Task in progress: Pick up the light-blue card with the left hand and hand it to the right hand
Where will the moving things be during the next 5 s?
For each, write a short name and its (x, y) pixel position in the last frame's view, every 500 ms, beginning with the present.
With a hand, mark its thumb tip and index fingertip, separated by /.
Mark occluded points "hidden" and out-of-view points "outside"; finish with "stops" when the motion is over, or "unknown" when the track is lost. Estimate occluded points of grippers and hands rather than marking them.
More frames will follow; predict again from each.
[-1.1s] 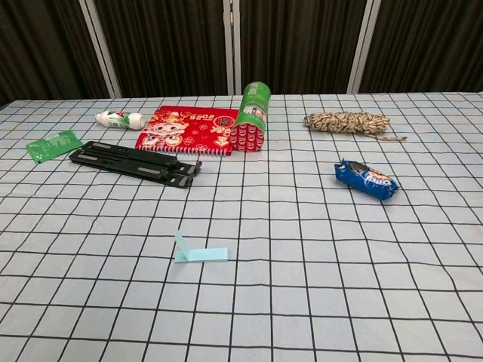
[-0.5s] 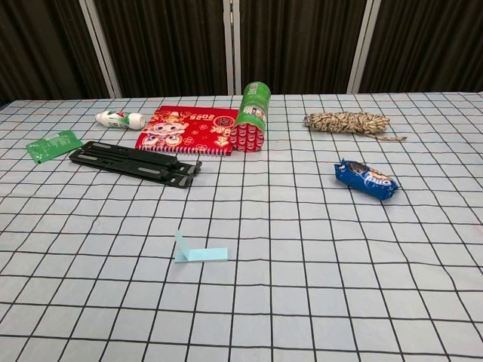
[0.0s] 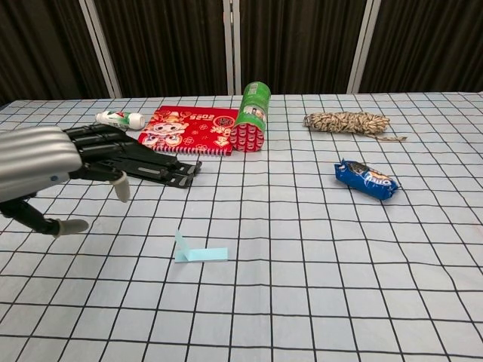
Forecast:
light-blue sticky note pad with pink back: (201, 255) (201, 255) (201, 255) (198, 254) (214, 220) (279, 141) (321, 125) (332, 121) (338, 115) stops
light-blue sticky note sheet: (197, 251) (197, 251) (197, 251) (195, 250) (210, 213) (276, 129) (318, 107) (331, 101) (338, 94) (341, 92) (346, 92)
left robot hand: (88, 225)/(125, 201) (152, 236)/(182, 222) (173, 239)/(184, 235) (174, 238)/(177, 238) (199, 189)/(202, 190) (265, 100)/(269, 99) (313, 81)/(317, 80) (328, 75)/(331, 73) (336, 69)/(339, 66) (341, 69)/(343, 67) (347, 72)/(350, 70)
right robot hand: outside outside outside outside outside (467, 149)/(458, 110) (389, 156)/(372, 120) (360, 145)/(351, 119) (351, 137)/(347, 118) (348, 132)/(347, 117) (348, 129)/(348, 116)

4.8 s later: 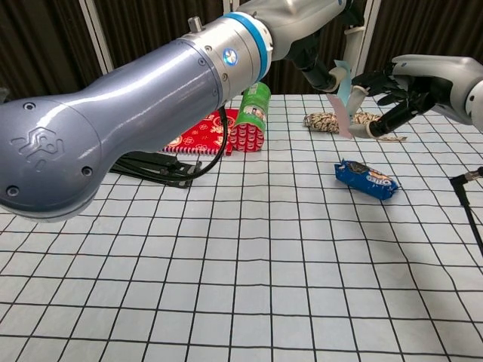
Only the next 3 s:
light-blue sticky note pad with pink back: (340, 116) (342, 114) (343, 113) (345, 114) (354, 131) (364, 175) (360, 204)
light-blue sticky note sheet: (344, 93) (348, 90) (351, 89) (352, 88) (349, 60) (304, 40) (248, 69)
left robot hand: (345, 72)/(348, 70) (351, 71)/(354, 71) (354, 71)/(357, 71) (355, 70)/(358, 69) (348, 44)/(351, 40) (294, 32)/(301, 15) (232, 72)/(245, 35)
right robot hand: (349, 130)/(348, 116) (347, 128)/(347, 115) (344, 126)/(346, 115) (343, 128)/(346, 119) (353, 144)/(354, 134) (373, 173)/(364, 146) (380, 185)/(362, 132)

